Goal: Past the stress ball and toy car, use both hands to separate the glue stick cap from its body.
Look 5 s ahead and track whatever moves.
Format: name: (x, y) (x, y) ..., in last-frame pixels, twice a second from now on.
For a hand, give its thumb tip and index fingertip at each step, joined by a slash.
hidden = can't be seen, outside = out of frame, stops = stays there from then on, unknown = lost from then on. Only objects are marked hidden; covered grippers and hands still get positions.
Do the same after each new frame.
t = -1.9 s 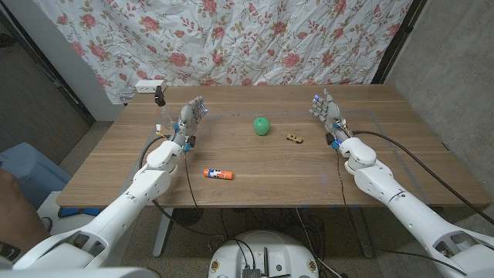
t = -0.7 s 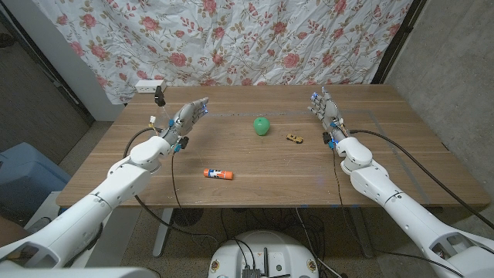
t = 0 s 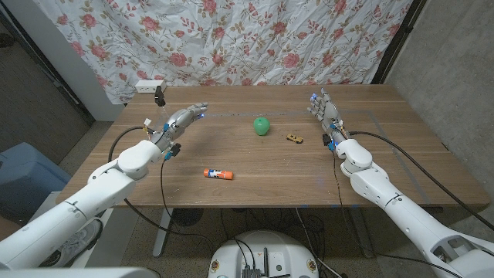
left robot hand: (207, 104)/(205, 107) (210, 116)/(211, 112) (213, 128)/(215, 120) (215, 140)/(217, 130) (215, 151)/(216, 137) (212, 161)/(215, 143) (212, 167)/(216, 149) (211, 174)/(216, 154) (211, 178)/(218, 158) (213, 181)/(220, 162) (215, 182)/(221, 164)

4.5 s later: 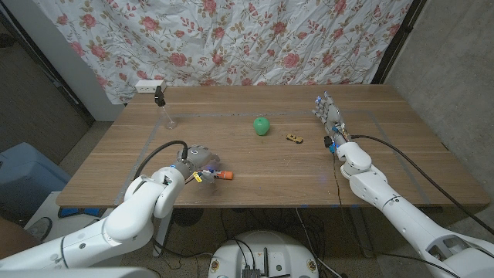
left robot hand: (213, 181)/(220, 162) (215, 182)/(221, 164) (216, 182)/(222, 166) (217, 182)/(222, 168) (218, 181)/(222, 168) (218, 180)/(222, 168) (219, 179)/(222, 168) (219, 178)/(222, 168) (218, 178)/(221, 168) (217, 176)/(220, 167) (217, 169)/(220, 161)

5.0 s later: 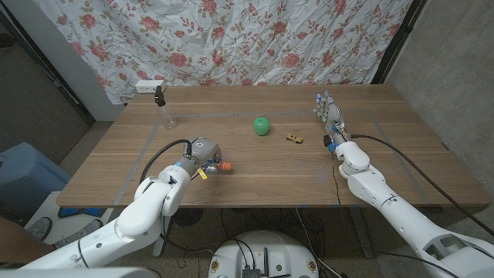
glue stick body: (216, 165) (219, 157) (221, 149) (225, 141) (232, 136) (237, 130) (243, 125) (249, 122) (254, 121) (258, 120) (263, 118)
orange glue stick cap: (227, 166) (229, 157) (232, 148) (236, 140) (243, 134) (248, 127) (253, 122) (259, 119) (264, 116) (268, 115) (272, 114)
left robot hand: (217, 169)/(220, 161) (219, 161)/(222, 152) (222, 152)/(225, 144) (226, 144)/(230, 137) (233, 139)/(235, 131) (238, 133)/(239, 125) (245, 128)/(246, 120) (251, 126)/(251, 117) (256, 124)/(256, 114) (259, 123)/(259, 114) (265, 121)/(265, 112)
right robot hand: (326, 91)/(318, 95) (322, 91)/(316, 94) (319, 90)/(313, 94) (314, 90)/(310, 93) (307, 90)/(304, 93) (302, 92)/(301, 91) (299, 97)/(299, 90) (297, 103)/(297, 91) (295, 110)/(294, 93) (292, 117)/(289, 96) (289, 121)/(286, 97)

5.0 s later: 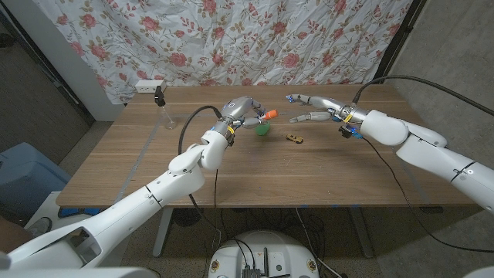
glue stick body: (263, 118) (267, 118) (271, 118) (273, 117) (275, 117) (276, 117) stops
orange glue stick cap: (272, 114) (277, 113) (281, 113) (282, 112) (284, 112) (285, 112) stops
left robot hand: (265, 121)/(265, 112) (269, 121)/(269, 112) (273, 121)/(272, 111) (275, 120)/(273, 111) (276, 120)/(275, 110) stops

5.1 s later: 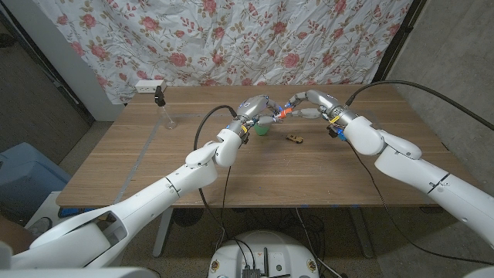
glue stick body: (279, 116) (279, 116) (279, 116) (278, 116) (277, 116) (276, 117) (276, 117) (275, 117) (274, 117) (270, 117) (265, 119)
orange glue stick cap: (288, 110) (288, 110) (289, 110) (289, 110) (289, 110) (289, 110) (289, 109) (290, 109) (293, 107) (296, 105) (298, 107)
left robot hand: (279, 119)/(278, 110) (280, 119)/(279, 110) (280, 119)/(279, 110) (280, 119)/(278, 110) (279, 120)/(278, 110) (278, 120)/(277, 110) (277, 120)/(277, 110) (277, 120)/(276, 110) (275, 120)/(275, 110) (272, 120)/(271, 110) (267, 122)/(266, 112)
right robot hand: (288, 114)/(286, 106) (289, 114)/(286, 107) (289, 114)/(286, 107) (289, 113)/(286, 106) (289, 112)/(286, 106) (289, 112)/(286, 106) (290, 111)/(287, 105) (291, 111)/(288, 105) (294, 109)/(291, 104) (298, 108)/(293, 102) (299, 110)/(295, 105)

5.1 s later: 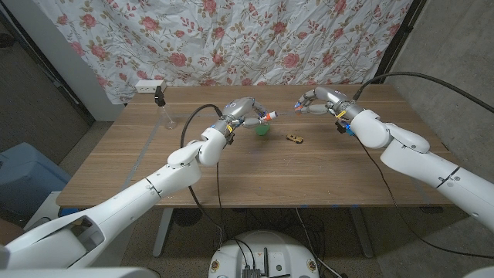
glue stick body: (264, 119) (255, 122) (248, 127) (243, 131) (241, 134) (239, 137) (240, 139) (240, 142) (240, 143) stops
orange glue stick cap: (298, 107) (299, 110) (301, 114) (301, 118) (300, 122) (296, 126) (293, 130) (289, 135) (288, 138) (287, 140) (286, 143)
left robot hand: (266, 122)/(265, 113) (257, 125)/(257, 116) (250, 130)/(250, 121) (245, 134)/(246, 125) (243, 137)/(243, 128) (242, 140)/(243, 131) (242, 143)/(244, 134) (242, 145)/(244, 136) (242, 146)/(244, 138) stops
right robot hand: (299, 110)/(296, 105) (301, 113)/(297, 108) (302, 116)/(298, 112) (302, 120)/(299, 116) (301, 124)/(297, 121) (298, 128)/(294, 125) (295, 132)/(291, 129) (292, 137)/(287, 134) (290, 140)/(286, 136) (289, 143)/(285, 139) (288, 145)/(283, 141)

